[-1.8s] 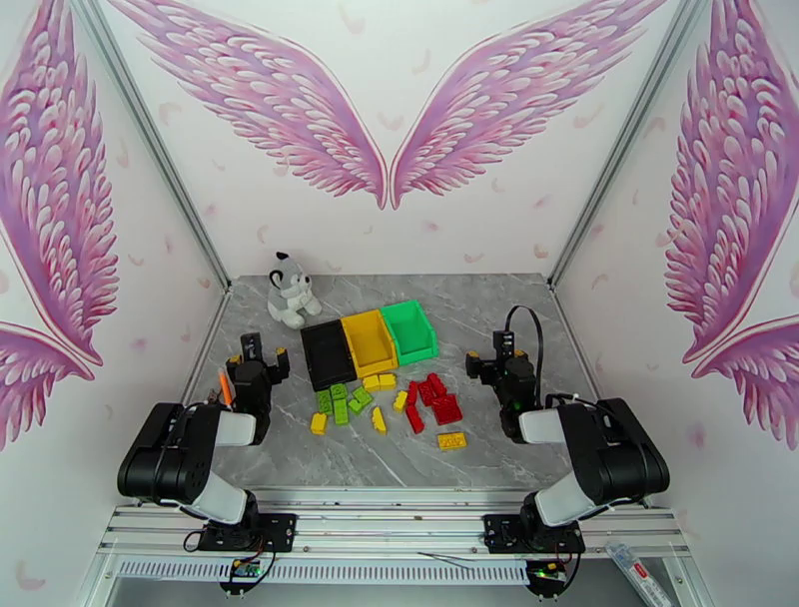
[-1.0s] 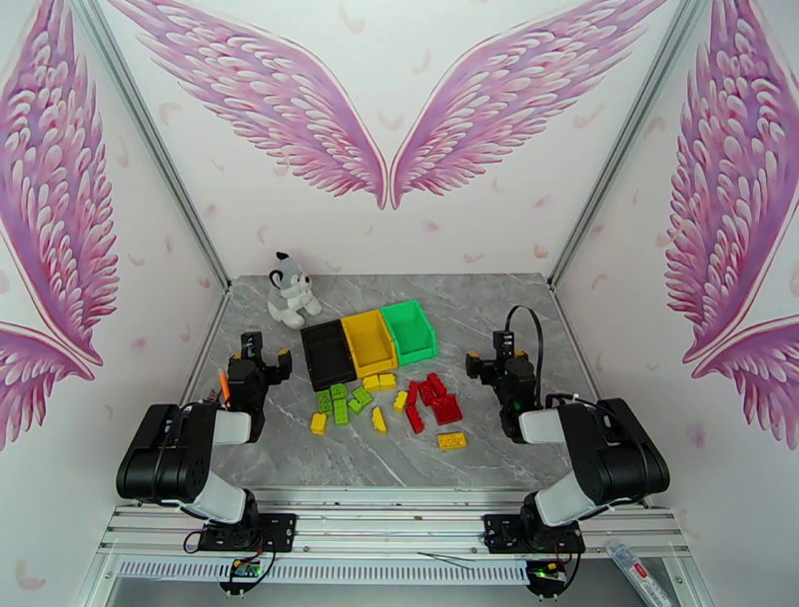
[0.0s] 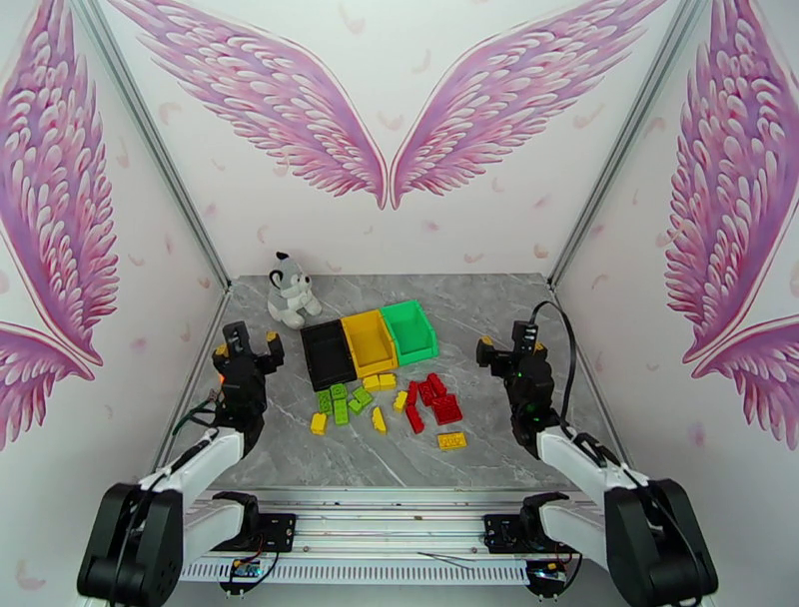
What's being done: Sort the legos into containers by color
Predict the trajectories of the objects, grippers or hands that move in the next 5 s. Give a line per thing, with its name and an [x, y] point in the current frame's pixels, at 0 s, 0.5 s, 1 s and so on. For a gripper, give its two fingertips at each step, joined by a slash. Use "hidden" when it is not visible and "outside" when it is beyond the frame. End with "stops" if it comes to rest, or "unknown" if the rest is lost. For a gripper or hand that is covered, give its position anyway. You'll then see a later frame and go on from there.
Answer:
red lego brick: [415, 420] [415, 420] [415, 420] [415, 420] [415, 420] [415, 419] [407, 394] [378, 360] [367, 342] [368, 335] [368, 335]
left gripper: [221, 348]/[272, 336] [250, 359]/[294, 351] [278, 370]/[316, 367] [298, 377]/[331, 376] [301, 377]/[334, 378] [301, 377]/[335, 377] [305, 380]/[337, 378] [300, 378]/[332, 376] [308, 383]/[340, 382] [326, 392]/[358, 392] [333, 391]/[365, 393]
right gripper: [486, 340]/[539, 346] [456, 364]/[500, 366] [427, 388]/[460, 385] [406, 406]/[434, 401] [405, 415]/[430, 409] [408, 418]/[424, 412] [400, 393]/[413, 389] [370, 356]/[385, 352] [378, 358]/[399, 354] [408, 380]/[434, 376] [418, 396]/[442, 389]

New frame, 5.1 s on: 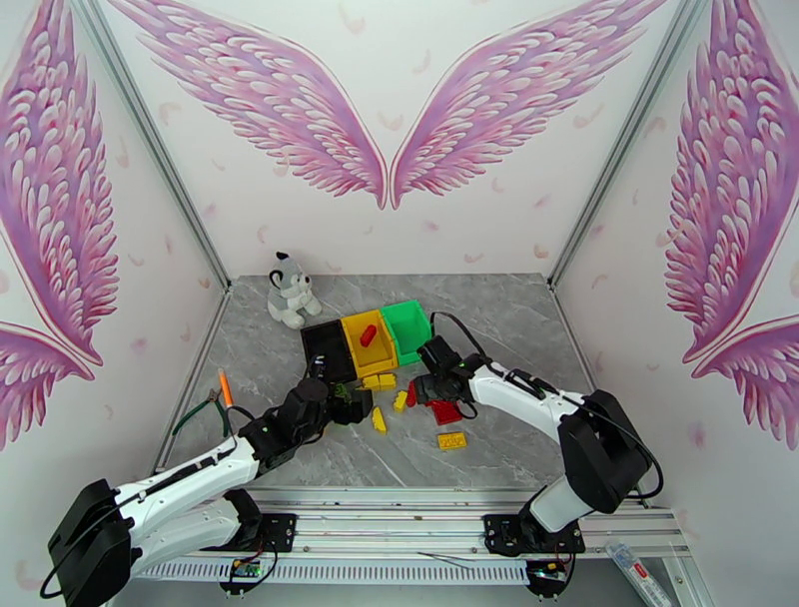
red lego brick: [444, 403] [444, 403] [444, 402] [434, 391] hidden hidden hidden [373, 356] stops
red lego brick: [448, 415] [448, 415] [448, 415] [448, 415] [448, 415] [448, 415] [448, 415] [448, 415] [448, 415] [447, 416] [427, 400]
left gripper: [333, 391]/[366, 393] [331, 388]/[364, 389] [331, 388]/[363, 389] [323, 384]/[355, 385] [304, 376]/[335, 373] [312, 380]/[343, 378] [328, 387]/[359, 388] [337, 391]/[368, 393] [337, 390]/[368, 392] stops
right gripper: [419, 398]/[443, 391] [426, 404]/[443, 393] [431, 406]/[439, 394] [421, 394]/[427, 383] [369, 351]/[376, 340] [378, 362]/[387, 351] [404, 389]/[418, 377] [421, 407]/[437, 394] [425, 414]/[439, 400] [433, 419]/[439, 407] [417, 405]/[423, 392]

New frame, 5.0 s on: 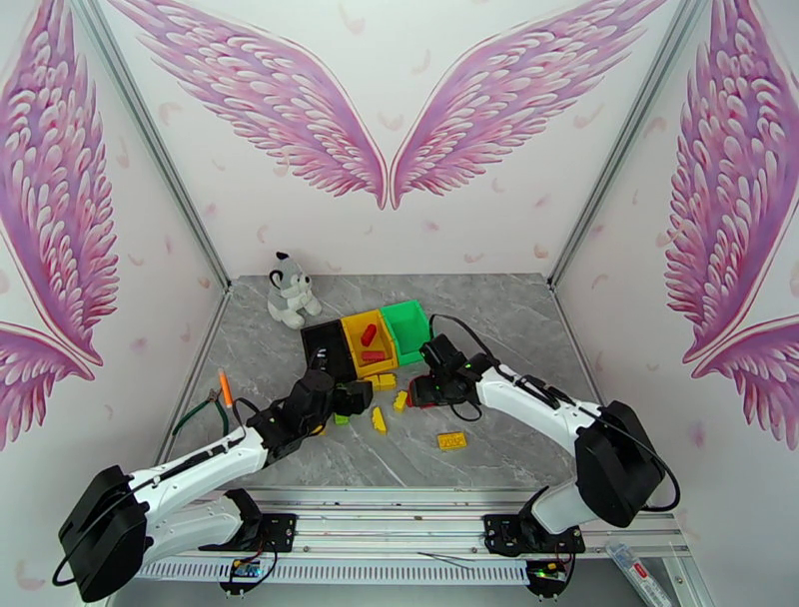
red lego brick: [426, 398] [403, 379] [380, 359] [368, 348] stops
red lego brick: hidden hidden hidden [437, 385] [437, 385] [437, 385] [439, 386] [441, 380] [391, 353] [375, 344] [376, 342]
left gripper: [336, 385]/[367, 386] [326, 383]/[357, 382] [316, 381]/[347, 379] [314, 381]/[345, 379] [321, 383]/[353, 382] [328, 386]/[360, 386] [328, 386]/[360, 386] [327, 383]/[358, 383] [317, 378]/[348, 376] [318, 378]/[349, 377] [328, 384]/[359, 384]
right gripper: [416, 403]/[422, 391] [397, 379]/[409, 367] [379, 354]/[395, 343] [379, 348]/[398, 338] [404, 366]/[423, 358] [427, 383]/[446, 378] [433, 383]/[446, 380] [434, 378]/[447, 375] [383, 348]/[400, 344] [381, 354]/[401, 350] [402, 380]/[424, 375]

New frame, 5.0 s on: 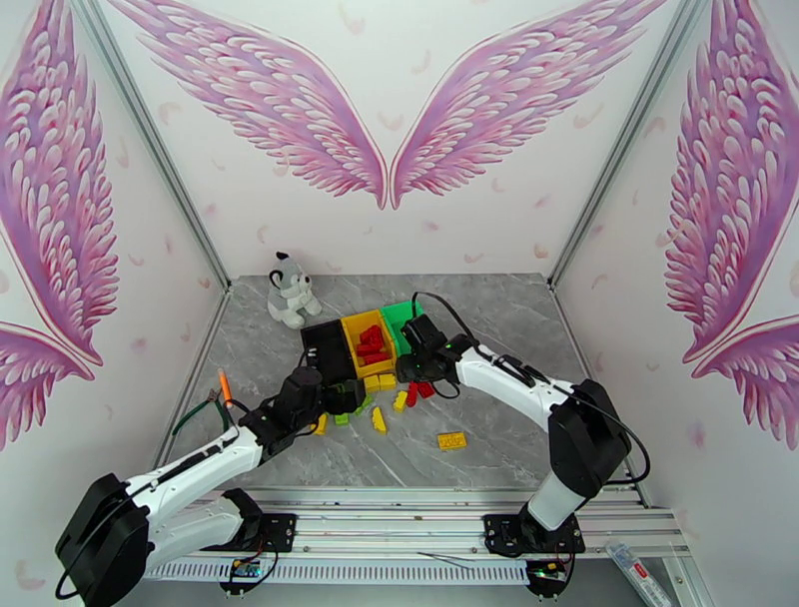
red lego brick: [423, 387] [423, 387] [422, 387] hidden hidden hidden [362, 346] stops
left gripper: [327, 383]/[358, 383] [333, 386]/[364, 387] [333, 386]/[365, 387] [332, 386]/[363, 387] [329, 384]/[361, 385] [316, 376]/[347, 374] [308, 374]/[340, 371] [316, 378]/[347, 377] [322, 381]/[353, 381] stops
right gripper: [401, 378]/[423, 373] [415, 397]/[433, 390] [417, 400]/[433, 391] [416, 392]/[429, 387] [412, 386]/[425, 381] [388, 370]/[401, 365] [362, 346]/[379, 342] [379, 362]/[399, 358] [394, 378]/[413, 375] [400, 386]/[418, 383] [403, 390]/[418, 387]

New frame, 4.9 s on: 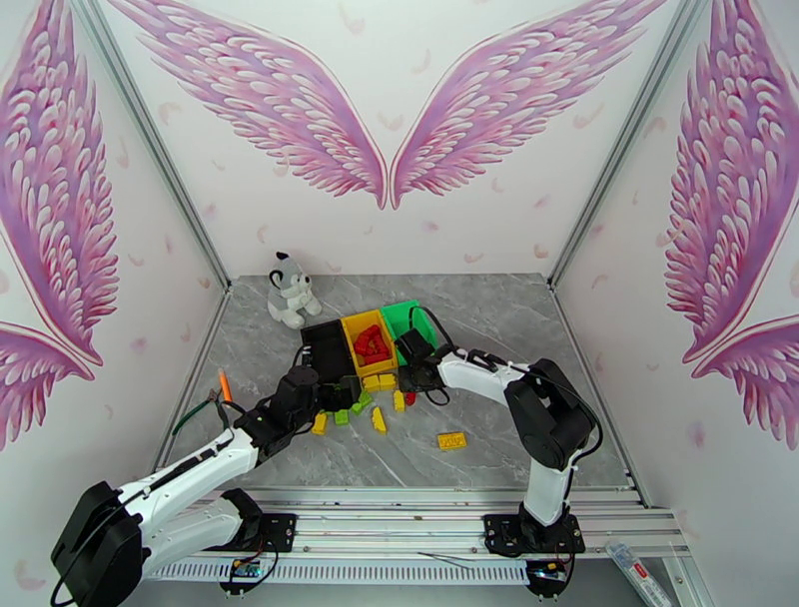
red lego brick: [409, 392] [410, 393] [411, 388] [388, 357] [372, 339] stops
yellow lego brick: [378, 420] [378, 420] [378, 420] [378, 420] [378, 420] [378, 420] [378, 420] [378, 420] hidden hidden [408, 327]
left gripper: [323, 382]/[355, 382] [323, 382]/[355, 382] [325, 380]/[356, 380] [318, 375]/[349, 373] [313, 373]/[345, 371] [316, 375]/[347, 373] [309, 375]/[340, 373] [303, 375]/[335, 372] [311, 376]/[342, 373] [330, 365]/[362, 364] [346, 372]/[376, 373]
right gripper: [403, 390]/[418, 387] [404, 390]/[418, 387] [405, 384]/[418, 382] [381, 352]/[394, 350] [372, 344]/[390, 341] [383, 362]/[409, 358] [373, 406]/[397, 399] [371, 430]/[391, 423] [377, 425]/[388, 421] [393, 359]/[406, 357] [402, 330]/[420, 329]

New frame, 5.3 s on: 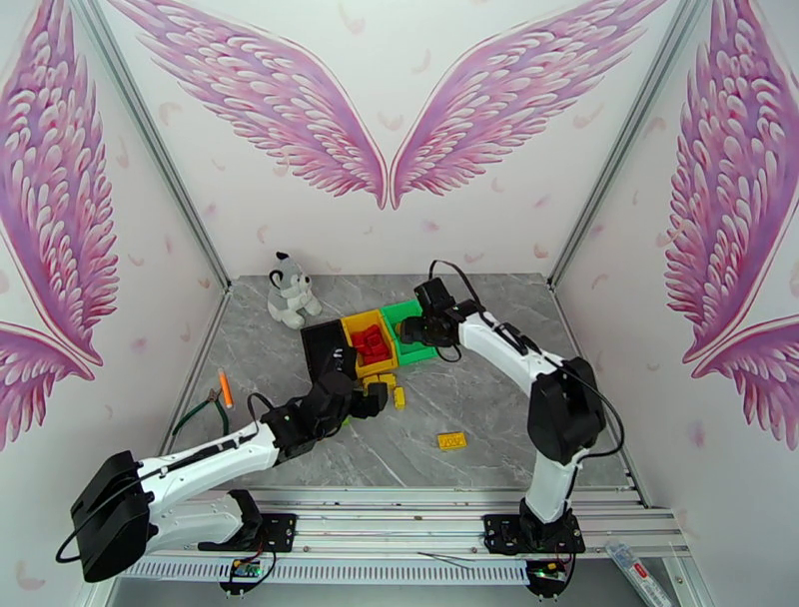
yellow lego brick: [399, 397] hidden hidden hidden hidden hidden [409, 344] stops
left gripper: [352, 386]/[381, 387] [380, 395]/[404, 402] [394, 396]/[415, 401] [398, 395]/[412, 398] [399, 391]/[411, 394] [402, 360]/[415, 363] [397, 349]/[416, 353] [385, 381]/[415, 390] [417, 422]/[436, 444] [440, 432]/[454, 455] [449, 432]/[461, 451]
right gripper: [402, 338]/[426, 336] [431, 362]/[454, 357] [437, 362]/[460, 358] stops

